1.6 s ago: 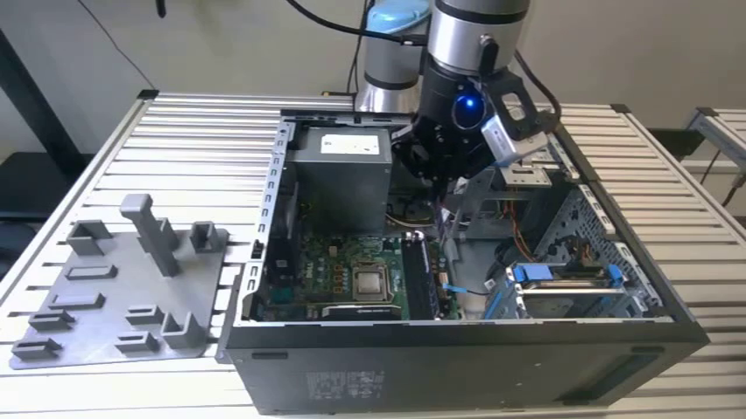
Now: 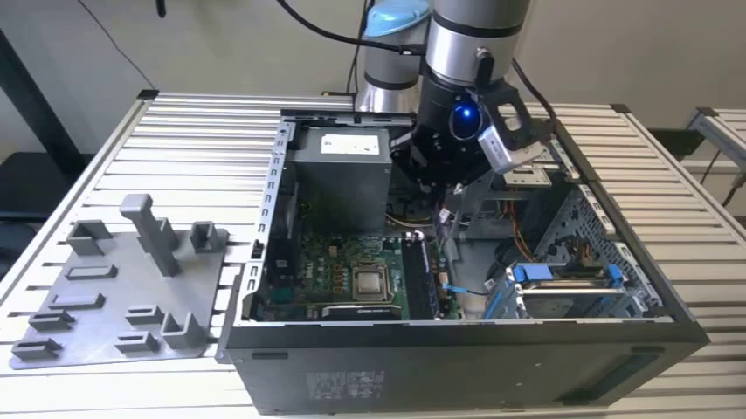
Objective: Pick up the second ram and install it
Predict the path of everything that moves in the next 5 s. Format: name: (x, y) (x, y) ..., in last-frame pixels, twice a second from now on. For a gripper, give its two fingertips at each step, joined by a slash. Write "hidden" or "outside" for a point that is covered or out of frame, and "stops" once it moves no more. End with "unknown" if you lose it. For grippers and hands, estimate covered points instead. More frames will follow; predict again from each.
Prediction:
gripper: (437, 202)/(433, 202) (436, 203)/(433, 203) (436, 205)/(433, 205) (435, 208)/(432, 208) (434, 213)/(431, 213) (434, 216)/(431, 216) (431, 223)/(428, 223) (430, 230)/(426, 230) (429, 237)/(425, 237) (427, 243)/(424, 243) (426, 247)/(422, 247)

